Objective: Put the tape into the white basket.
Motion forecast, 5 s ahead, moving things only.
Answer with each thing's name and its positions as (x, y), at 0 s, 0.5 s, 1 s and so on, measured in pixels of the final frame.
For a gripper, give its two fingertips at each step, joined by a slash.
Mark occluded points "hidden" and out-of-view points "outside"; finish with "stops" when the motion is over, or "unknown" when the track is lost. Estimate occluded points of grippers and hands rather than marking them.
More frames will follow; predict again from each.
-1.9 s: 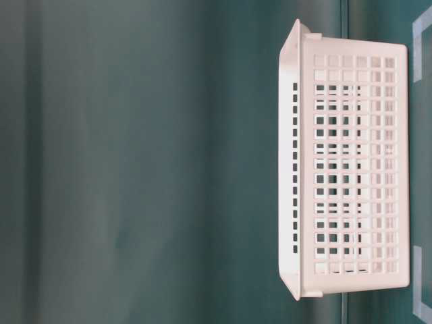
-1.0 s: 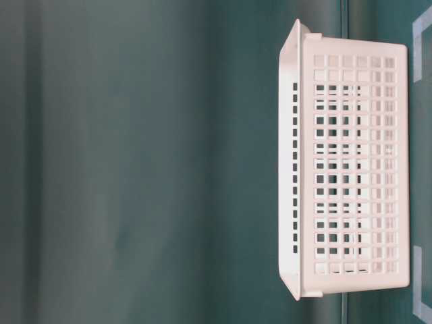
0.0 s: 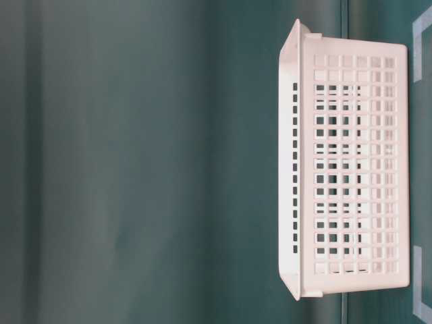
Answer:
black robot gripper: outside outside (288, 30)/(305, 8) (324, 45)/(349, 26) (369, 56)/(402, 39) (400, 65)/(423, 49) (417, 74)/(431, 58) (424, 83)/(431, 67) (430, 91)/(431, 76) (431, 95)/(431, 82) (431, 96)/(431, 86)

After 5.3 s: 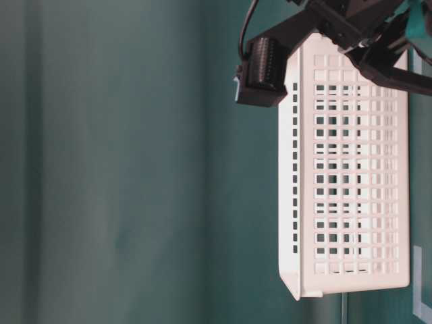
teal tape roll: hidden hidden (420, 88) (313, 81) (265, 80) (245, 86) (244, 97) (258, 121) (264, 128) (343, 133) (375, 134)
black robot gripper: (431, 97)/(431, 88) (431, 99)/(431, 91) (419, 88)/(431, 77) (311, 85)/(327, 76) (263, 83)/(275, 76) (248, 91)/(255, 87) (246, 104)/(251, 102) (260, 130)/(264, 129) (267, 138)/(271, 137) (269, 139)/(273, 137) (260, 128)/(269, 128)

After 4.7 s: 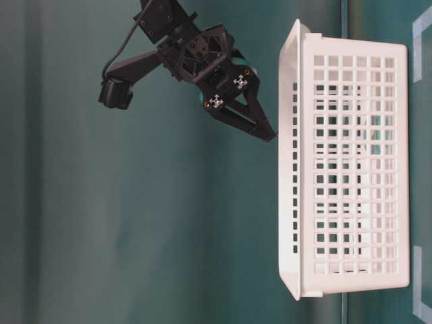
black robot gripper: (269, 139)/(273, 137) (256, 123)/(266, 123) (262, 98)/(278, 90) (260, 63)/(277, 44) outside outside outside outside outside outside outside

